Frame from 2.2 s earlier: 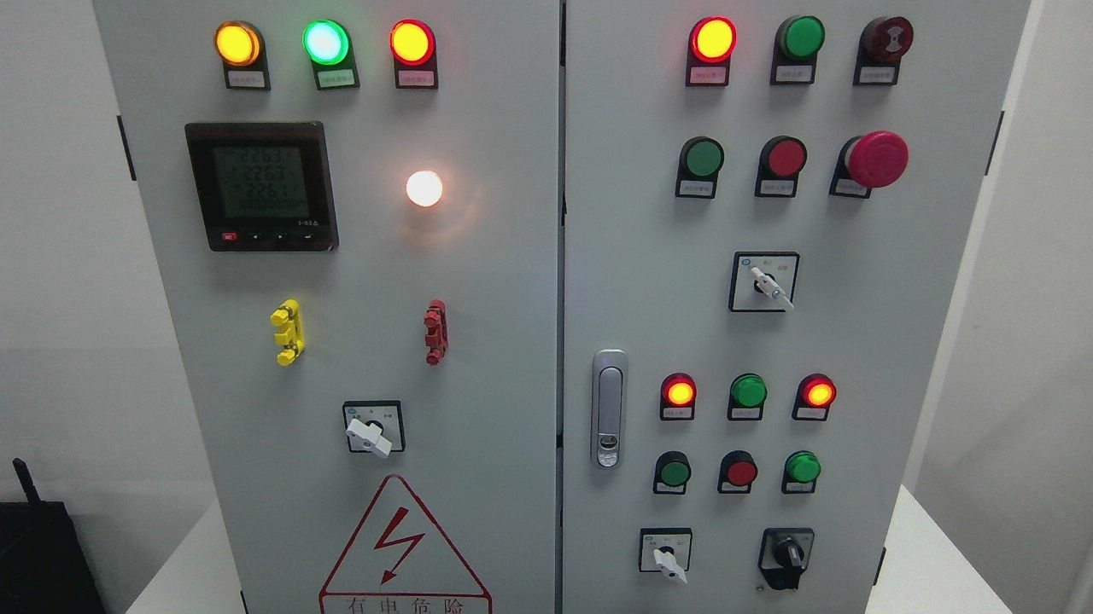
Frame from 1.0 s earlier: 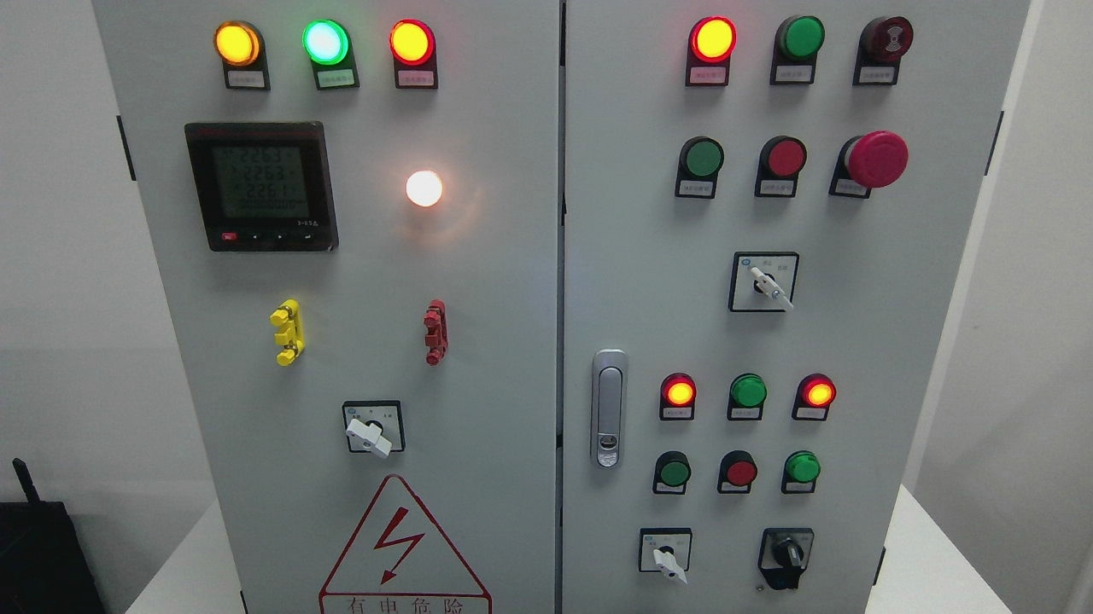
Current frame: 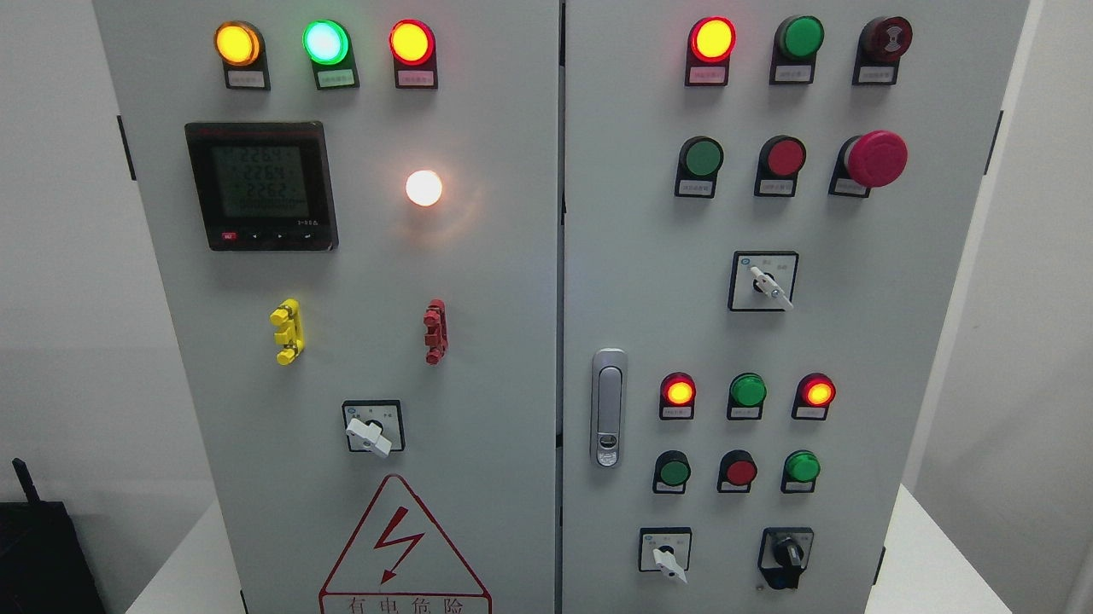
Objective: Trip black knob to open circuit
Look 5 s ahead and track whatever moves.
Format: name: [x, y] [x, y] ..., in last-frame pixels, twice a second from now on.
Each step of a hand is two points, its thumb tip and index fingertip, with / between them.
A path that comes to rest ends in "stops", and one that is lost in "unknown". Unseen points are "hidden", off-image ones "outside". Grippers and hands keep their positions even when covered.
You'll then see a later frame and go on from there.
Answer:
robot hand: outside outside outside outside outside outside [808, 612]/[829, 595] [800, 612]/[819, 586] [787, 612]/[806, 581] [781, 612]/[800, 578] [777, 612]/[795, 579]

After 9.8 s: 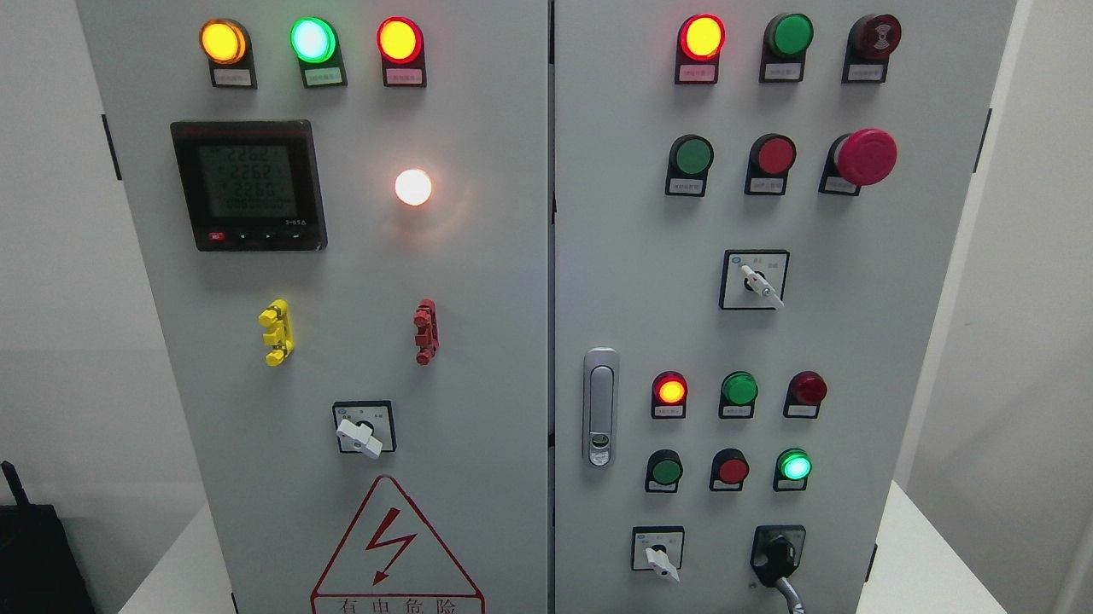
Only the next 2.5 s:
robot hand: [763, 612]/[781, 580] [775, 612]/[792, 578] [786, 612]/[805, 584] [798, 612]/[818, 588] outside outside

